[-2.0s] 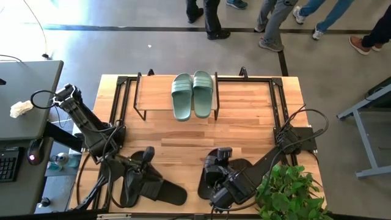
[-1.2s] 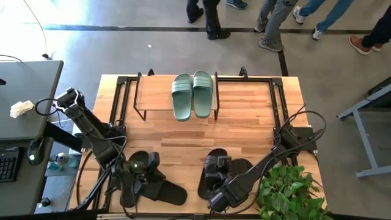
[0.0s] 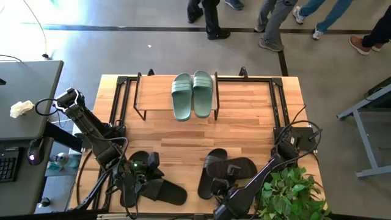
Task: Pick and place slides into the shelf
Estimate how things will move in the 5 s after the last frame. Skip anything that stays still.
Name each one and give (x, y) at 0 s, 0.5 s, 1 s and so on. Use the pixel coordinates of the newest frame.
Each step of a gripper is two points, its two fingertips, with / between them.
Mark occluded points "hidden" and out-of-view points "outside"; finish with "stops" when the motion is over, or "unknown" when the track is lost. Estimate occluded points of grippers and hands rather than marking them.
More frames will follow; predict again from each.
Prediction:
robot's left gripper: (164, 176)/(163, 177) (164, 176)/(163, 177) (164, 176)/(163, 177) (164, 176)/(163, 177) (164, 176)/(163, 177) (164, 176)/(163, 177) (164, 176)/(163, 177) (164, 176)/(163, 177) (166, 172)/(164, 173) (167, 167)/(166, 168) (186, 160)/(183, 160)
robot's right gripper: (223, 180)/(225, 175) (225, 175)/(227, 170) (224, 170)/(224, 169) (222, 166)/(222, 166) (221, 166)/(222, 165) (220, 181)/(223, 174) (223, 176)/(226, 169) (226, 170)/(228, 166) stops

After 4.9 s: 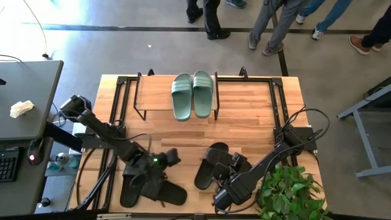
black slide sandal: (229, 162) (229, 162) (229, 162) (229, 162) (230, 162) (231, 160) (230, 152) (213, 141) (205, 142) (200, 140) (195, 133)
robot's left gripper: (181, 161)/(180, 162) (200, 161)/(196, 159) (209, 158)/(205, 157) (211, 157)/(207, 156) (213, 157)/(210, 157) (212, 155)/(211, 155) (207, 148)/(206, 149) (185, 146)/(185, 147) (176, 146)/(176, 147) (169, 142)/(169, 144) (166, 137)/(166, 138)
robot's right gripper: (226, 167)/(226, 167) (225, 167)/(227, 164) (224, 167)/(226, 163) (224, 167)/(226, 163) (223, 166)/(226, 163) (220, 164)/(223, 161) (214, 156)/(217, 152) (216, 141)/(220, 138) (227, 130)/(231, 126) (238, 123)/(242, 118) (199, 136)/(200, 130)

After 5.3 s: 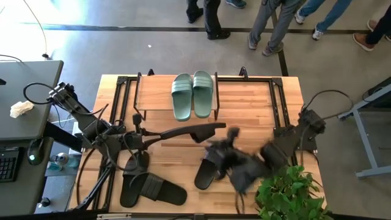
black slide sandal: (193, 131) (190, 127) (188, 125) (188, 126) stops
robot's left gripper: (163, 135)/(163, 137) (157, 129)/(157, 131) (157, 130)/(157, 131) (157, 130)/(157, 131) (157, 130)/(157, 131) (157, 131)/(158, 133) stops
robot's right gripper: (205, 146)/(207, 140) (219, 146)/(223, 141) (208, 130)/(211, 126) (182, 122)/(181, 119) (195, 105)/(195, 103) (222, 115)/(222, 113) (222, 126)/(222, 118) (223, 131)/(222, 123) (223, 128)/(223, 120) (218, 128)/(218, 120) (218, 122)/(218, 118)

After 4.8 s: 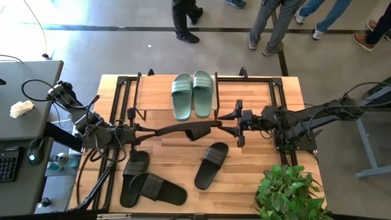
black slide sandal: (189, 129) (189, 129) (189, 130) (190, 129) (191, 128) (194, 128) (196, 130) (195, 135) (194, 139) stops
robot's left gripper: (158, 132)/(158, 133) (158, 133)/(158, 135) (157, 137)/(157, 141) (156, 135)/(155, 140) (162, 141)/(159, 140) (165, 140)/(162, 137) (166, 141)/(162, 138) (167, 143)/(164, 140) (167, 145)/(164, 142) (172, 146)/(169, 144) (172, 151)/(171, 150)
robot's right gripper: (218, 126)/(218, 119) (218, 120)/(218, 119) (217, 121)/(217, 120) (217, 121)/(217, 121) (218, 118)/(218, 118) (222, 118)/(222, 118) (222, 121)/(222, 121) (220, 126)/(220, 126) (219, 128)/(219, 128) (218, 132)/(218, 131) (218, 128)/(218, 128)

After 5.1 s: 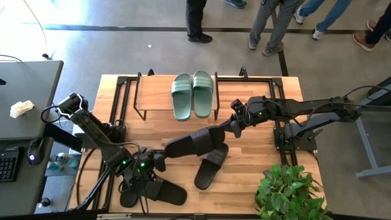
black slide sandal: (195, 142) (188, 153) (182, 149) (189, 133) (193, 123) (195, 121) (197, 119) (199, 116) (201, 114) (203, 112) (204, 113)
robot's left gripper: (171, 153)/(170, 152) (164, 165)/(164, 165) (166, 163)/(165, 164) (176, 148)/(175, 150) (187, 141)/(187, 142) (196, 139)/(196, 140) (197, 132)/(197, 134) (202, 130)/(202, 132) (202, 127)/(202, 128) (202, 125)/(202, 127) (204, 128)/(204, 132)
robot's right gripper: (218, 127)/(218, 127) (222, 123)/(224, 120) (229, 119)/(231, 115) (229, 118)/(231, 113) (227, 119)/(230, 114) (226, 119)/(229, 114) (226, 120)/(229, 115) (226, 120)/(229, 115) (227, 121)/(229, 116) stops

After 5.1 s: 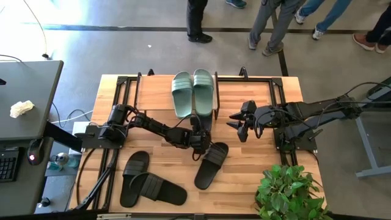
black slide sandal: (211, 166) (211, 166) (211, 166) (211, 166) (211, 166) (211, 166) (211, 164) (211, 165) (202, 170) (191, 160) (180, 151)
robot's left gripper: (206, 129)/(206, 134) (207, 130)/(208, 139) (205, 136)/(205, 145) (197, 167)/(191, 175) (206, 158)/(202, 164) (211, 153)/(208, 160) (213, 151)/(211, 155) (211, 156)/(211, 156) (203, 162)/(203, 162) (188, 153)/(188, 153) (178, 142)/(178, 142)
robot's right gripper: (227, 123)/(229, 118) (227, 125)/(229, 120) (227, 128)/(229, 122) (230, 131)/(232, 126) (231, 131)/(233, 126) (230, 131)/(233, 125) (230, 131)/(233, 125) (230, 129)/(233, 124) (231, 132)/(232, 128) (240, 127)/(240, 127) (238, 120)/(238, 119)

